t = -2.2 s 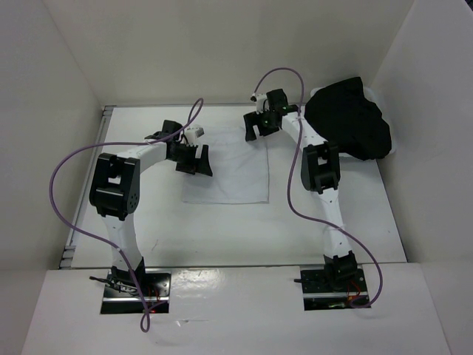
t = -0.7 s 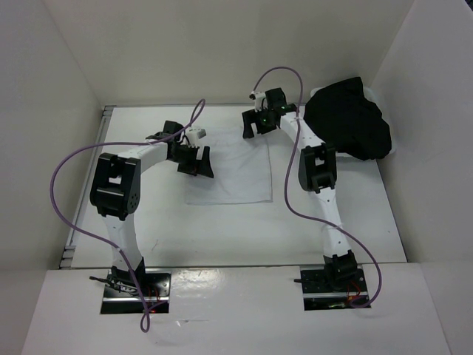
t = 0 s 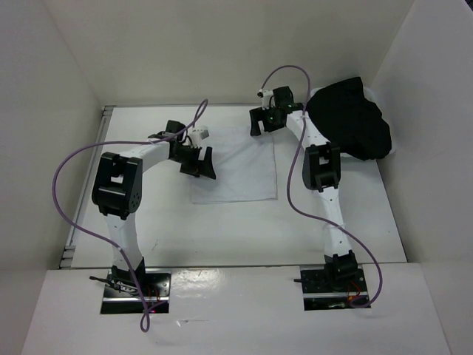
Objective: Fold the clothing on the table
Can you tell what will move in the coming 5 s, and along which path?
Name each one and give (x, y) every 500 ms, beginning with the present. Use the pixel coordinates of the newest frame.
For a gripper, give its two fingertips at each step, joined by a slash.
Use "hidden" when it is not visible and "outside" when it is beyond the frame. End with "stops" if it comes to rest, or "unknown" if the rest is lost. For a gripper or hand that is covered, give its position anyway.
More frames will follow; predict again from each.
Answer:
white cloth garment: (234, 165) (235, 165) (236, 165) (236, 165) (236, 165) (236, 165) (239, 169) (246, 177) stops
robot's left gripper: (200, 176)/(215, 177) (203, 144)/(217, 147) (197, 134)/(208, 134) (198, 130)/(209, 129) (198, 131)/(209, 131) (205, 133)/(212, 133) (211, 139)/(212, 138) (207, 155)/(210, 154) (186, 148)/(198, 146) (198, 149)/(207, 147) (204, 149)/(210, 147)
robot's right gripper: (252, 134)/(267, 130) (262, 124)/(279, 118) (269, 149)/(286, 141) (272, 144)/(289, 136) (272, 143)/(290, 134) (273, 144)/(290, 135) (273, 144)/(290, 136) (271, 145)/(288, 136) stops

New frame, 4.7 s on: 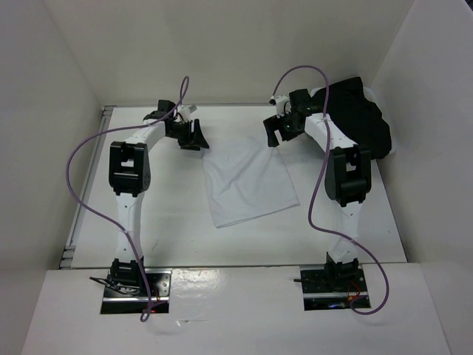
robot's left gripper: (201, 150)/(209, 148) (204, 149)/(210, 147) (204, 143)/(207, 143) (199, 148)/(209, 147) (196, 149)/(204, 147) (204, 150)/(211, 148) (206, 148)/(211, 146) stops
robot's right gripper: (269, 145)/(285, 137) (269, 145)/(286, 137) (268, 142)/(285, 134) (262, 134)/(278, 127) (262, 141)/(278, 135) (264, 143)/(280, 136) (264, 143)/(281, 136) (263, 134)/(280, 127) (267, 135)/(282, 130) (266, 137)/(278, 134) (264, 136)/(275, 134)

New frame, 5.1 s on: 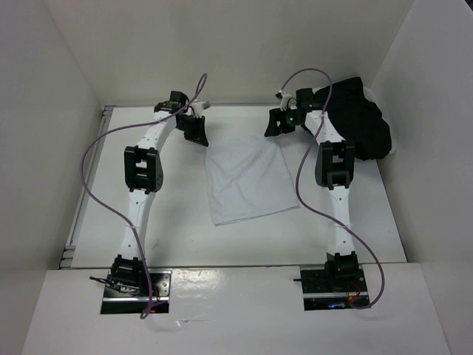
white cloth garment: (248, 180) (253, 183) (253, 183) (253, 183) (253, 183) (253, 183) (254, 180) (256, 167) (253, 163) stops
robot's left gripper: (209, 146)/(209, 146) (213, 148)/(213, 148) (213, 146)/(213, 146) (213, 146)/(213, 146) (213, 147)/(213, 147) (213, 146)/(213, 146) (213, 143)/(213, 143) (218, 128)/(218, 128) (217, 135)/(217, 135) (206, 155)/(206, 155) (208, 140)/(208, 140)
robot's right gripper: (264, 136)/(275, 133) (265, 135)/(273, 133) (275, 135)/(284, 133) (275, 135)/(284, 133) (273, 136)/(281, 134) (273, 139)/(275, 138) (274, 139)/(274, 139) (278, 114)/(278, 114) (283, 128)/(283, 128) (286, 130)/(286, 130) (289, 126)/(289, 126)

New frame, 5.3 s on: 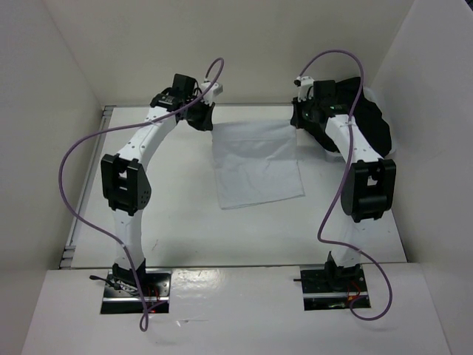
white cloth garment: (256, 163) (259, 159) (261, 171) (258, 178) (255, 183) stops
robot's left gripper: (212, 128)/(212, 128) (220, 119)/(220, 119) (217, 157)/(217, 157) (216, 167)/(216, 167) (214, 174)/(214, 175) (208, 182)/(213, 186) (210, 178)/(215, 182) stops
robot's right gripper: (293, 122)/(293, 122) (298, 124)/(298, 124) (298, 137)/(298, 137) (298, 154)/(298, 154) (296, 170)/(300, 165) (296, 177)/(302, 171) (293, 180)/(300, 175) (287, 190)/(293, 186) (287, 189)/(293, 185) (288, 184)/(295, 181) (291, 182)/(291, 182)

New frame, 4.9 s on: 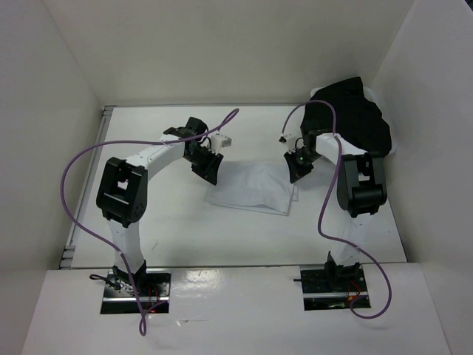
white cloth garment: (253, 186) (258, 180) (264, 172) (265, 169) (267, 166) (267, 166) (267, 166) (255, 169) (242, 173) stops
robot's left gripper: (212, 181)/(217, 184) (212, 181)/(217, 184) (212, 181)/(217, 184) (212, 182)/(216, 185) (212, 182)/(216, 184) (224, 159)/(228, 161) (242, 178)/(246, 180) (229, 186)/(233, 188) (206, 181)/(215, 184) (195, 174)/(201, 175) (191, 176)/(196, 176)
robot's right gripper: (291, 182)/(291, 182) (292, 155)/(292, 155) (292, 149)/(292, 149) (293, 139)/(293, 139) (287, 131)/(303, 126) (286, 158)/(301, 153) (287, 156)/(302, 151) (286, 158)/(302, 152) (284, 158)/(299, 153) (282, 160)/(296, 155) (282, 164)/(297, 158)

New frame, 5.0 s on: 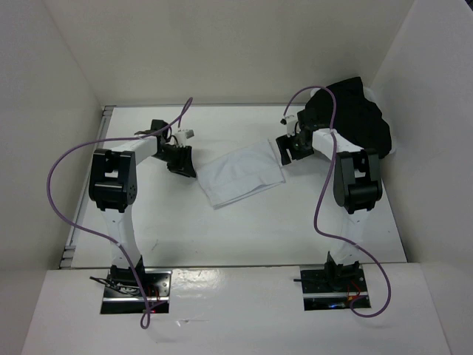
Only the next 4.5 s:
robot's left gripper: (191, 176)/(196, 176) (197, 173)/(201, 173) (194, 174)/(200, 172) (190, 174)/(195, 171) (199, 173)/(204, 171) (203, 173)/(204, 172) (206, 173)/(206, 173) (201, 175)/(201, 175) stops
robot's right gripper: (282, 164)/(297, 158) (283, 165)/(297, 159) (283, 165)/(297, 159) (282, 164)/(296, 158) (280, 166)/(294, 159) (280, 166)/(294, 159) (281, 166)/(296, 159) (275, 170)/(288, 163) (277, 166)/(277, 166) (282, 162)/(283, 162)

